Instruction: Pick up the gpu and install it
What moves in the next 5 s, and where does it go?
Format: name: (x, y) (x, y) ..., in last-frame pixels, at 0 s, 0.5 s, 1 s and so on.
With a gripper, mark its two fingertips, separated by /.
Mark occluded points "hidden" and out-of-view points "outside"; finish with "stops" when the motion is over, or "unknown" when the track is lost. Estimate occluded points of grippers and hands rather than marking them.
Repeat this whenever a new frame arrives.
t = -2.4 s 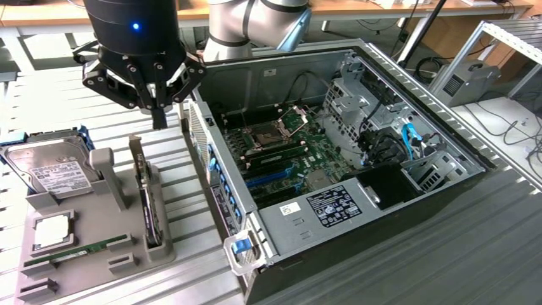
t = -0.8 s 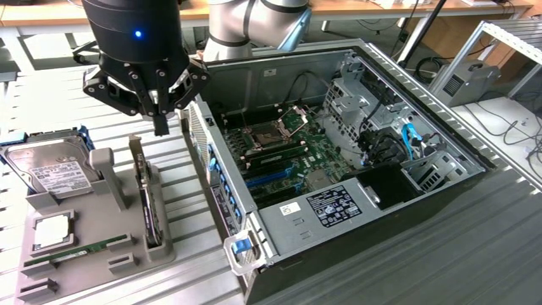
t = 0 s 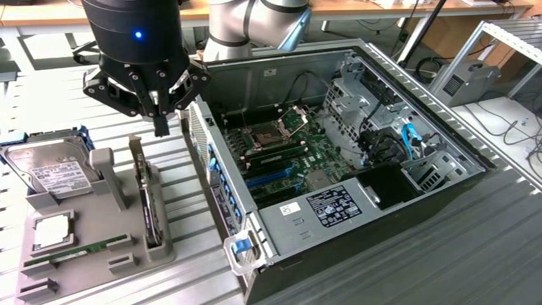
gripper: (163, 132)/(163, 132) (164, 135)/(164, 135) (165, 136)/(164, 136) (165, 137)/(164, 137) (165, 138)/(165, 138) (166, 139)/(165, 139) (166, 140)/(165, 140) (167, 142)/(166, 142) (167, 144)/(167, 144) (168, 146)/(167, 146) (168, 148)/(168, 148)

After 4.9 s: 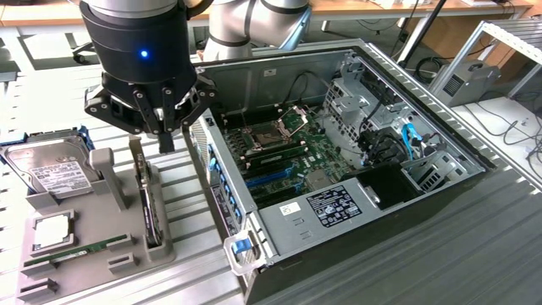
gripper: (168, 148)/(168, 148) (169, 148)/(168, 149) (168, 148)/(168, 148) (168, 148)/(168, 148) (176, 146)/(160, 149) (186, 142)/(149, 149) stops

